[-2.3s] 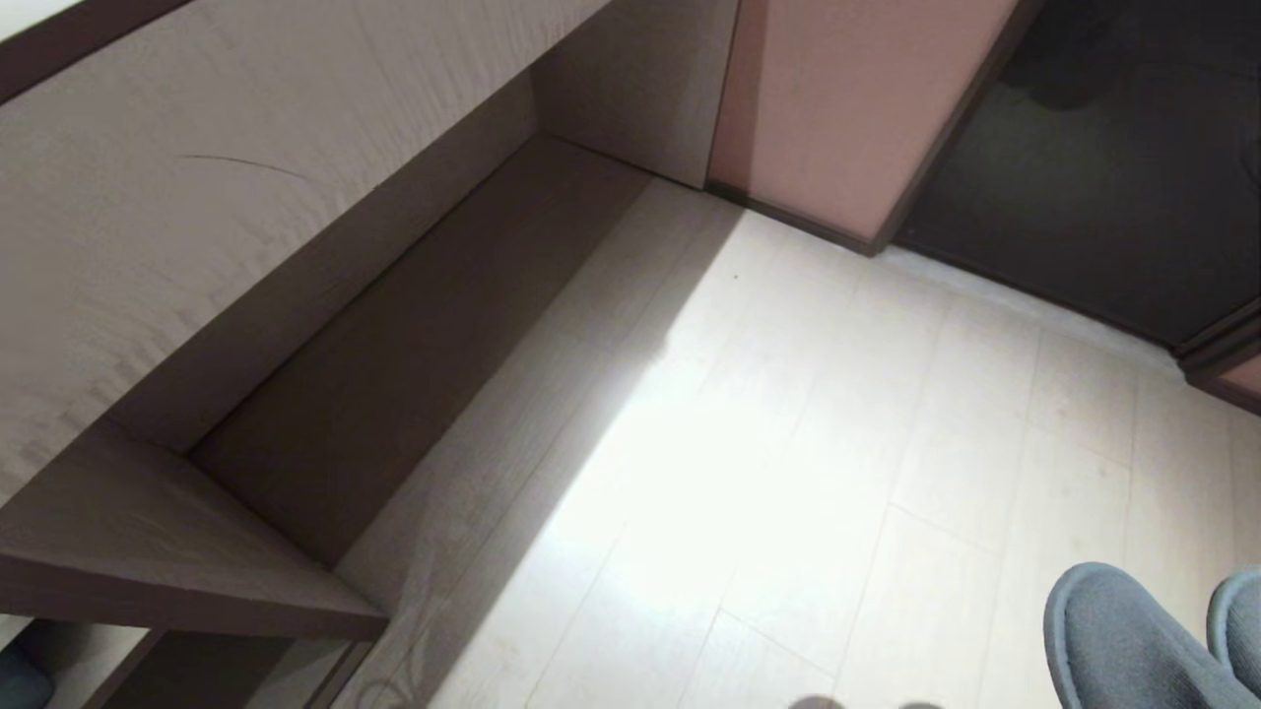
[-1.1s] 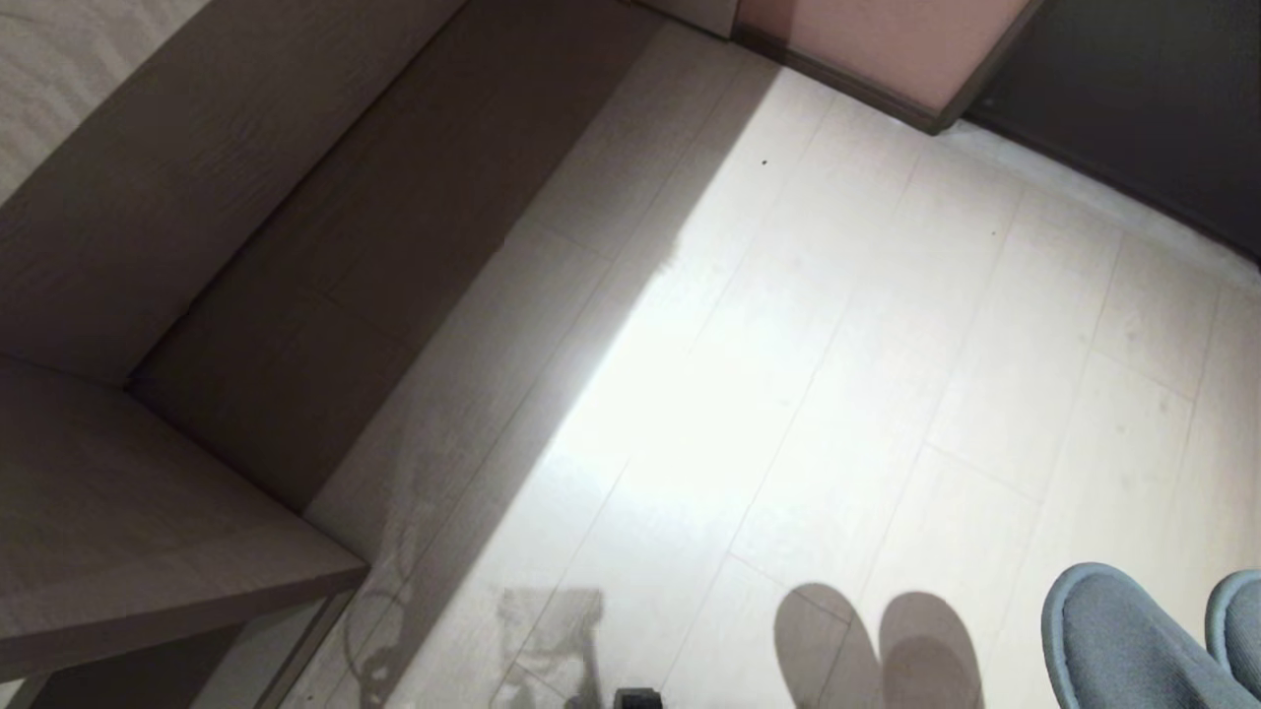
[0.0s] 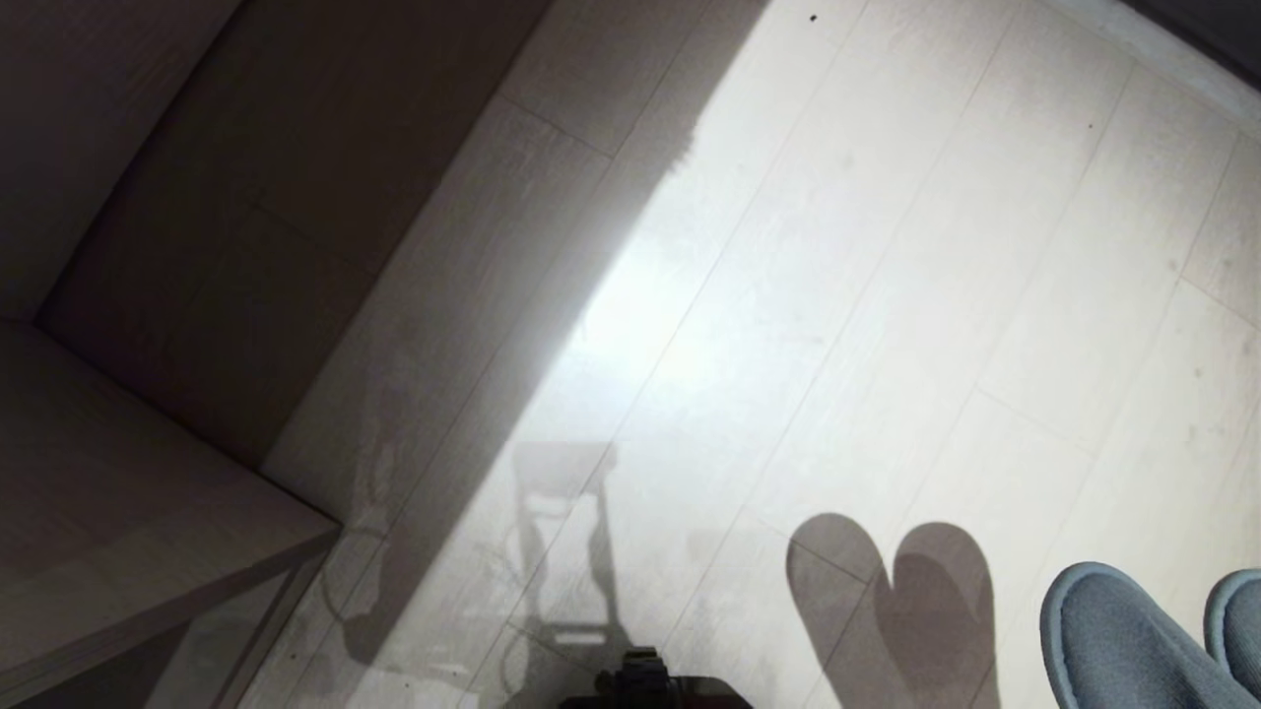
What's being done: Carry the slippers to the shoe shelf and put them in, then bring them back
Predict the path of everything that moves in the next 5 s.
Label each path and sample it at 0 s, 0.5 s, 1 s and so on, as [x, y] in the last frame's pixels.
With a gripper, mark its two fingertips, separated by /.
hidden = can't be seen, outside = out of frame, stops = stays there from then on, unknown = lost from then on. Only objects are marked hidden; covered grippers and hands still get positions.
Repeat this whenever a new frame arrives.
gray slipper: [1139, 660] [1139, 660] [1166, 640] [1168, 579] [1071, 410] [873, 251] [756, 243] [705, 273] [690, 287] [685, 296] [683, 316]
gray slipper: [1243, 650] [1243, 650] hidden hidden [1171, 361] [989, 254] [861, 249] [805, 269] [792, 273] [789, 287] [790, 316]
robot's right gripper: outside outside outside outside [1122, 373]/[1126, 371] [909, 174]/[913, 174] [790, 214]/[793, 214] [752, 237]/[756, 237] [713, 260]/[765, 246] [686, 309]/[758, 285] [684, 351]/[762, 320]

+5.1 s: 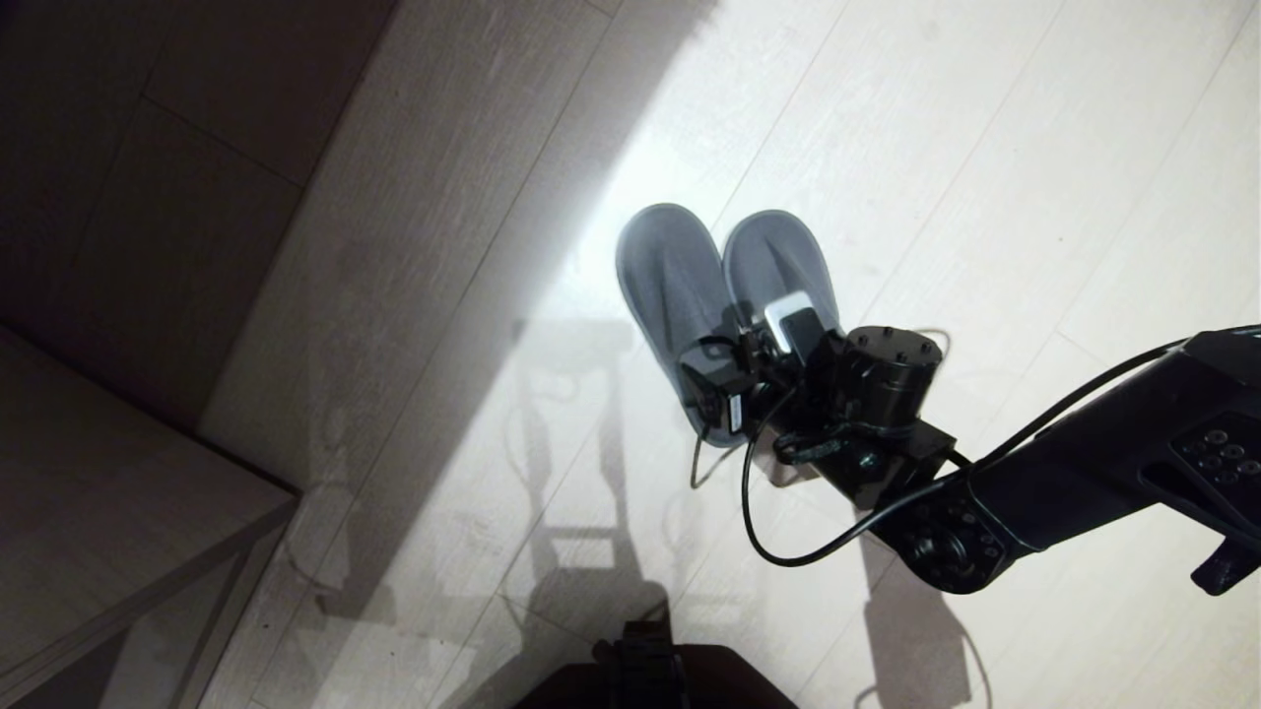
gray slipper: [792, 325] [798, 352] [822, 351] [819, 341] stops
robot's right gripper: [685, 366]/[763, 332] [690, 403]/[767, 366] [714, 405]/[794, 363] [729, 400]/[811, 359] [710, 375]/[793, 331] [718, 396]/[800, 349] [717, 412]/[800, 360] [784, 381]/[843, 360] [919, 394]/[923, 394] [963, 377]/[966, 377] [922, 315]/[925, 315]

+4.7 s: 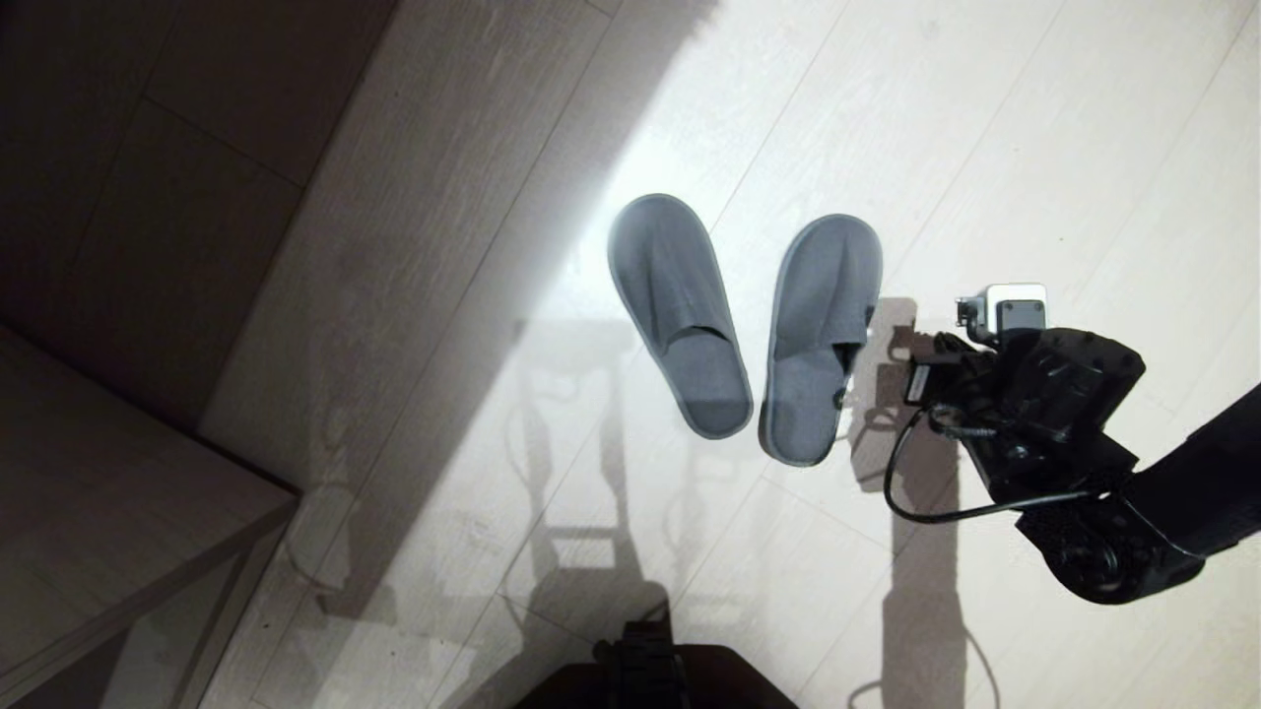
gray slipper: [820, 337] [820, 337] [817, 338] [805, 328] [790, 313] [780, 306] stops
robot's right gripper: [945, 337]/[948, 337] [912, 296]/[915, 296] [903, 257]/[906, 258] [885, 226]/[888, 226] [864, 194]/[866, 194] [842, 197]/[845, 197] [882, 165]/[885, 165] [960, 172]/[963, 171] [1226, 187]/[1231, 187] outside outside

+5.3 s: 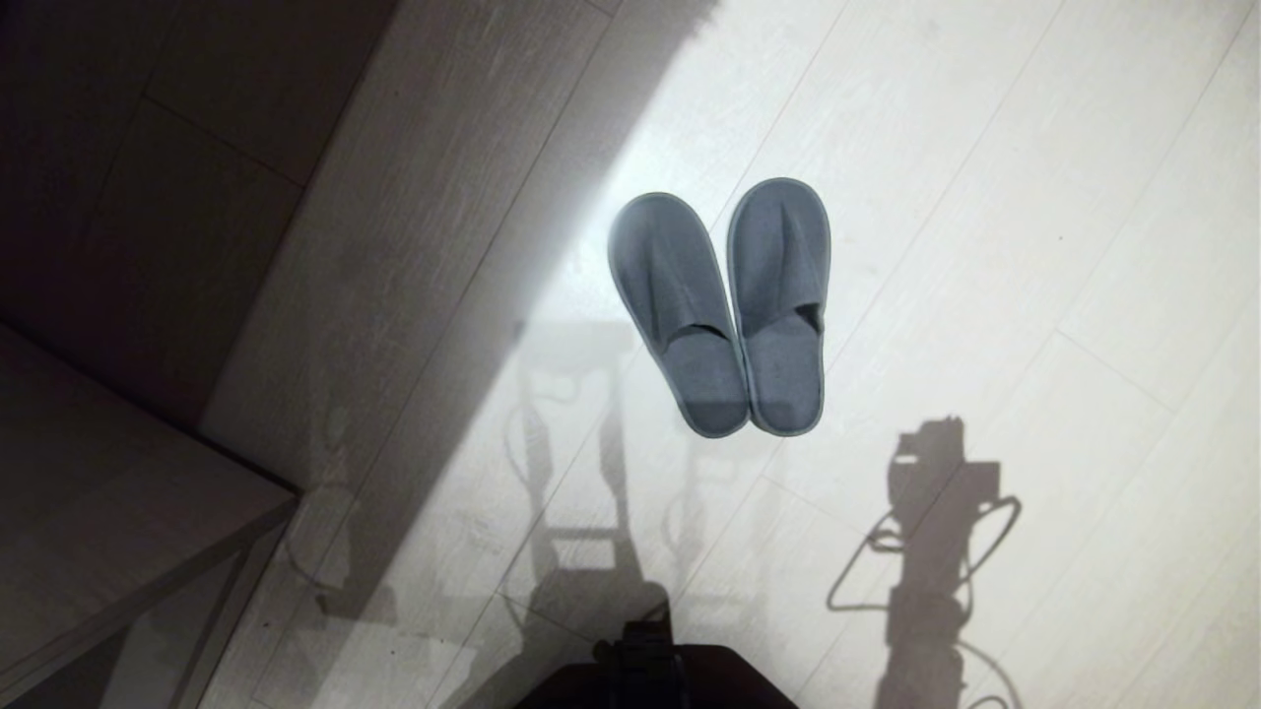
gray slipper: [678, 311] [678, 311] [678, 313] [674, 335] [669, 364] [665, 393] [661, 421] [659, 449] [657, 477] [656, 504] [655, 532]
gray slipper: [780, 303] [780, 303] [779, 306] [766, 329] [751, 358] [740, 387] [731, 415] [724, 444] [718, 472] [714, 500] [710, 529]

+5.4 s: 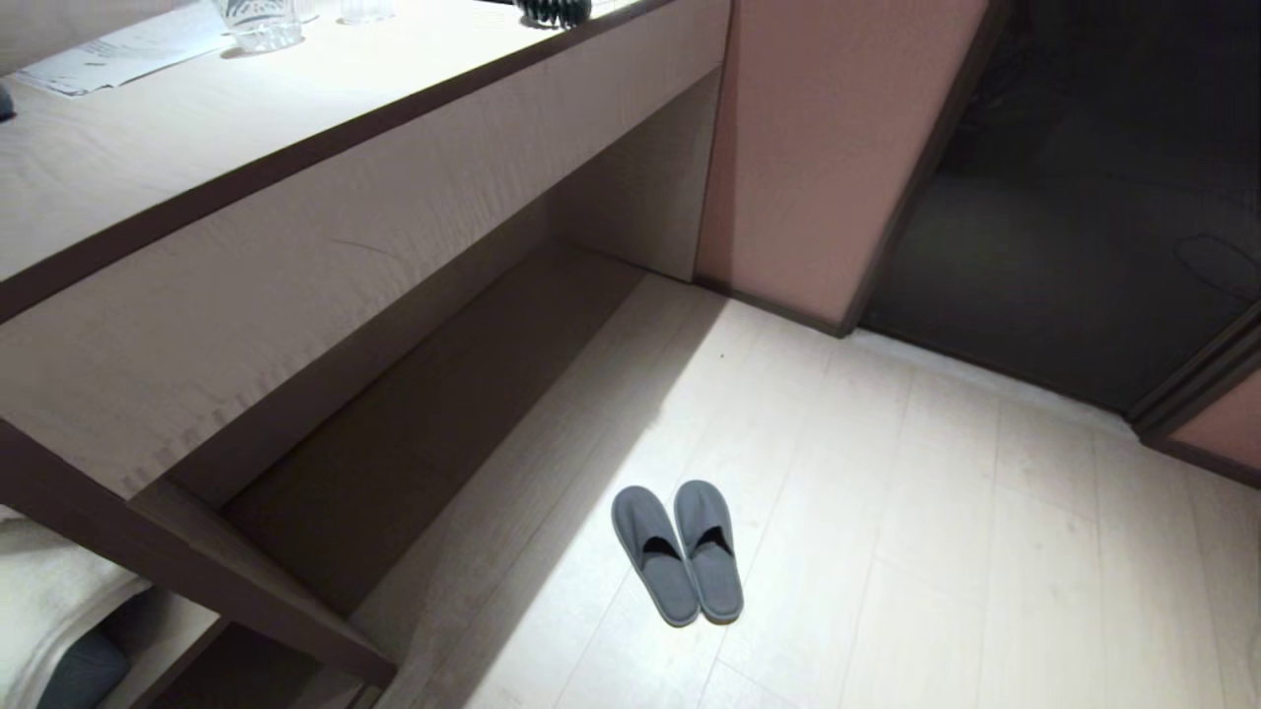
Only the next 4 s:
gray slipper: [654, 555] [654, 585] [654, 616] [654, 643] [654, 654] stops
gray slipper: [707, 551] [706, 581] [705, 612] [705, 639] [705, 650] stops

